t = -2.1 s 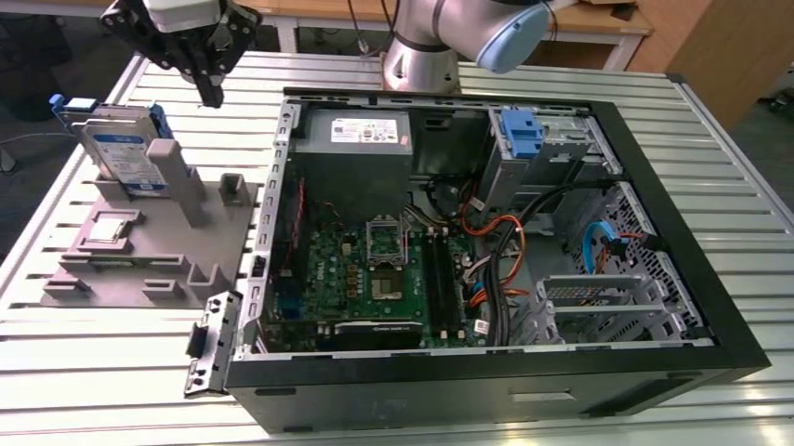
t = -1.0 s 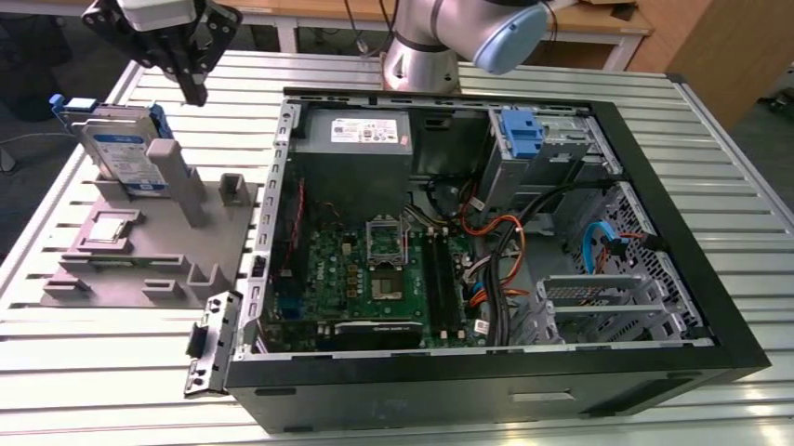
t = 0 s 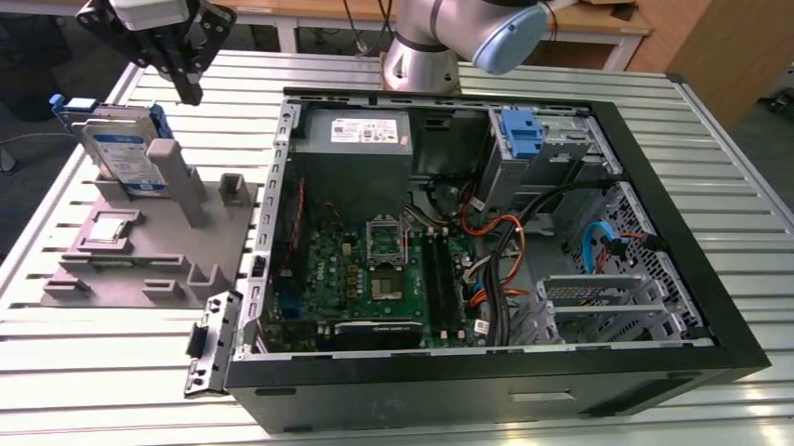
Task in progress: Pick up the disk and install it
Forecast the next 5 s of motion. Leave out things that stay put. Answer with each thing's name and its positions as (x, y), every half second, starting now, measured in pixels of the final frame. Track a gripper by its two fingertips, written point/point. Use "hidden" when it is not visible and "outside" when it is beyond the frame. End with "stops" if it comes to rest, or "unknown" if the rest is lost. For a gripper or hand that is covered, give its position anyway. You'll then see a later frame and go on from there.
gripper: (196, 101)/(196, 101) (194, 101)/(194, 101) (189, 100)/(189, 100) (182, 97)/(182, 97) (174, 94)/(174, 94) (165, 92)/(165, 92) (154, 90)/(154, 90) (148, 89)/(148, 89) (148, 86)/(147, 86) (141, 84)/(141, 84) (131, 87)/(131, 87)

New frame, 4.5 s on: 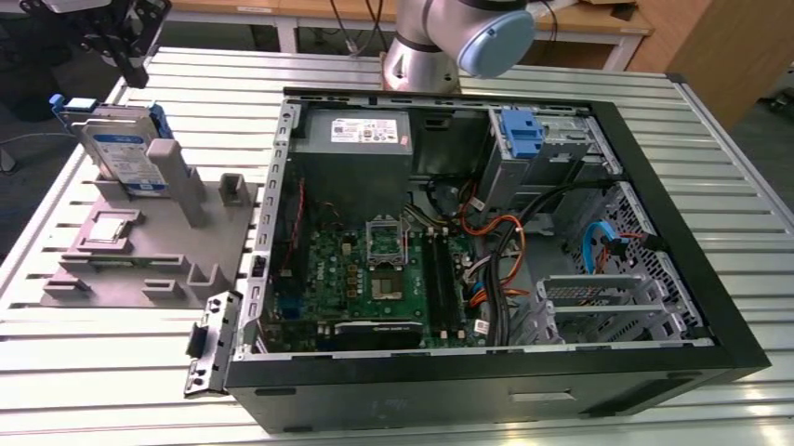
gripper: (141, 84)/(141, 84) (131, 87)/(131, 87) (125, 90)/(124, 90) (121, 91)/(121, 91) (120, 91)/(120, 91) (117, 92)/(117, 92) (117, 92)/(117, 92) (116, 92)/(116, 92) (110, 94)/(110, 94) (108, 97)/(108, 97) (106, 100)/(106, 100)

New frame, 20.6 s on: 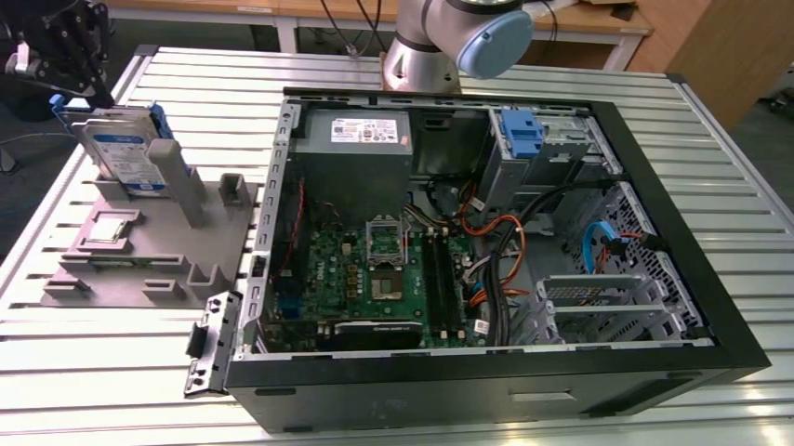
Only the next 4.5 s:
gripper: (104, 106)/(103, 106) (105, 104)/(102, 108) (109, 98)/(98, 113) (112, 91)/(92, 118) (114, 88)/(90, 120) (113, 89)/(91, 121) (114, 91)/(93, 124) (116, 96)/(96, 128) (118, 99)/(98, 132) (120, 103)/(101, 135)

